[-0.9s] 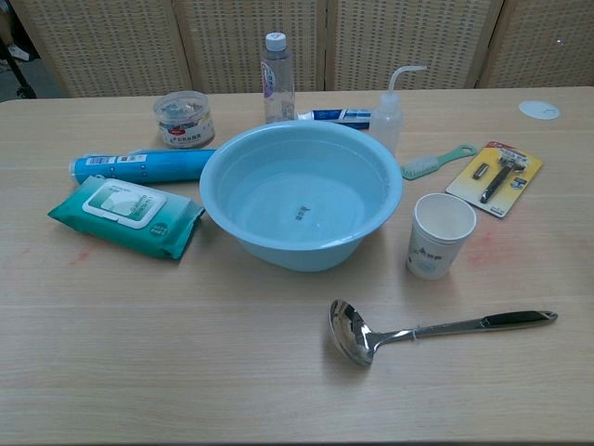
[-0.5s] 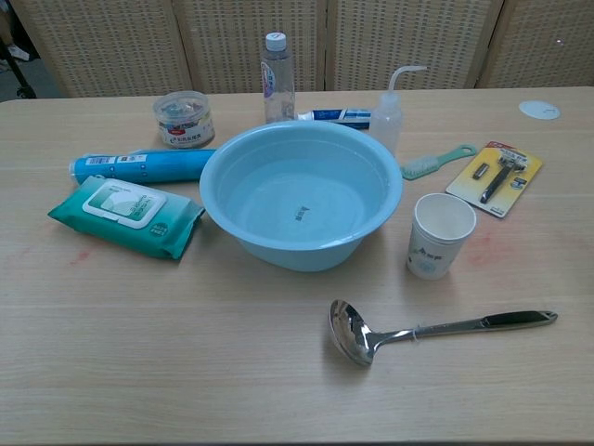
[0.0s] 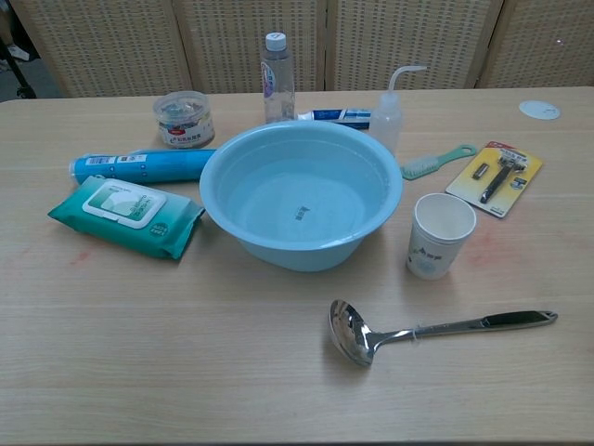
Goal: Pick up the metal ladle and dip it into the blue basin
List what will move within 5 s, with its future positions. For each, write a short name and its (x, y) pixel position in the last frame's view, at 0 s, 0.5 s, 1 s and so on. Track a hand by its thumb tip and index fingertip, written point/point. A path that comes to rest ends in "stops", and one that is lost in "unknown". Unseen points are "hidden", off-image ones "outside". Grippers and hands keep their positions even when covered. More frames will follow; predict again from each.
metal ladle: (422, 332) (422, 332) (422, 332) (422, 332) (423, 333) (428, 347) (423, 341) (415, 285) (385, 189) (362, 131) (360, 135)
right robot hand: outside (587, 367)/(539, 296) (494, 368)/(453, 308) (486, 345)/(458, 305) (501, 342)/(477, 310) (500, 337)/(492, 324) (510, 321)/(498, 305) (511, 261)/(498, 243) (472, 161)/(463, 148) (437, 103)/(429, 91) (425, 103)/(416, 90)

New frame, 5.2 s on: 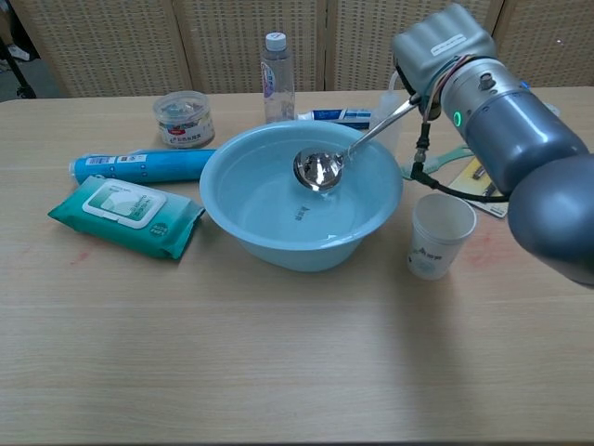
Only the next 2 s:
metal ladle: (361, 142) (352, 160) (353, 181) (362, 189) (369, 170)
right robot hand: (422, 108)/(414, 95) (405, 134)/(397, 123) (404, 159)/(397, 147) (430, 162)/(421, 150) (435, 122)/(426, 111)

